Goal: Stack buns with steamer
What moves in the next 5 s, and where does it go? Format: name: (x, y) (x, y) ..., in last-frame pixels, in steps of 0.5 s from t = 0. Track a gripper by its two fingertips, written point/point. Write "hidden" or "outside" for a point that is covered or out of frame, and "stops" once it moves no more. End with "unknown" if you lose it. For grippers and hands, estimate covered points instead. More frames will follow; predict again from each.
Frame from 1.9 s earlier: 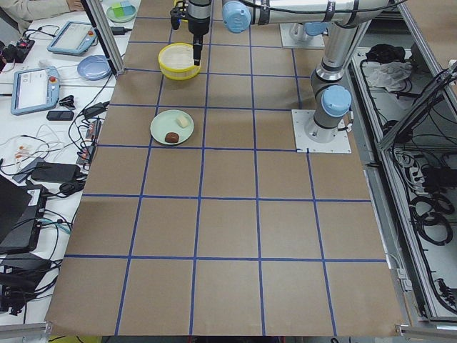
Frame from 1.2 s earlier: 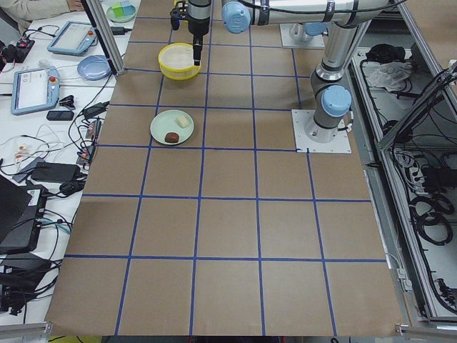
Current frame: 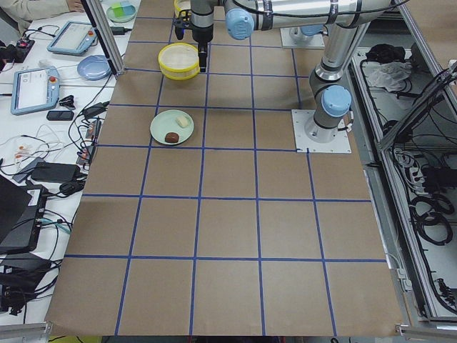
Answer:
pale cream bun: (183, 121) (183, 121) (183, 121) (183, 121) (183, 121) (183, 121) (180, 120) (180, 100) (180, 79) (180, 57) (180, 58)
robot's left gripper: (203, 72)/(203, 57) (199, 89)/(200, 74) (185, 107)/(191, 92) (181, 118)/(190, 105) (180, 122)/(188, 112) (177, 124)/(184, 117) (178, 121)/(179, 119) (169, 100)/(169, 98) (171, 70)/(171, 68) (178, 55)/(177, 54) (181, 58)/(180, 57)
robot's right gripper: outside outside outside outside (195, 3)/outside (196, 3)/outside (197, 1)/(197, 1) outside outside stops

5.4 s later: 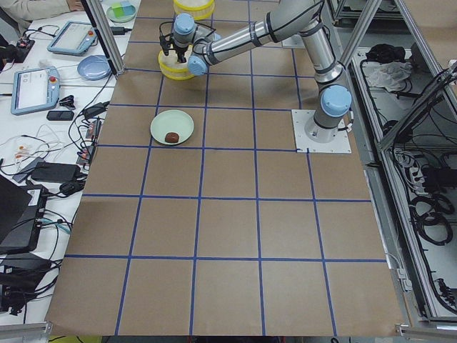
brown bun: (172, 137) (172, 137) (172, 137) (172, 137) (172, 137) (172, 137) (172, 137) (171, 135) (169, 130) (171, 119) (180, 102)
yellow steamer tier: (193, 6) (192, 13) (191, 20) (189, 29) (186, 36) (183, 40) (180, 44) (178, 47) stops
robot's left gripper: (180, 61)/(177, 53) (180, 62)/(175, 46) (173, 67)/(171, 50) (168, 96)/(170, 79) (169, 126)/(176, 112) (167, 138)/(176, 125) (169, 142)/(177, 131) (172, 140)/(174, 137) (169, 134)/(170, 132) (167, 119)/(168, 117) (179, 99)/(180, 97)
robot's right gripper: outside (195, 7)/(195, 6) (195, 14)/(195, 13) (195, 21)/(195, 21) (193, 33)/(193, 32) (188, 37)/(189, 36) (188, 39)/(188, 38) stops

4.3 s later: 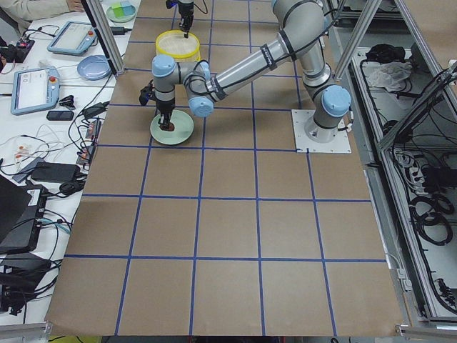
brown bun: (167, 126) (176, 109) (185, 94) (187, 95) (189, 97) (185, 86) (180, 72) (176, 60) (176, 48) (176, 44) (174, 48)
robot's left gripper: (167, 127)/(168, 126) (173, 106)/(174, 105) (184, 96)/(185, 95) (188, 97)/(189, 96) (189, 100)/(190, 98) (190, 101)/(190, 99) (185, 91)/(185, 89) (175, 59)/(174, 58) (173, 45)/(172, 43) (176, 45)/(175, 43) (177, 45)/(173, 35)
robot's right gripper: (188, 41)/(189, 40) (188, 41)/(189, 40) (189, 41)/(189, 40) (188, 41)/(189, 40) (186, 42)/(191, 37) (186, 31)/(191, 26) (206, 1)/outside outside outside stops

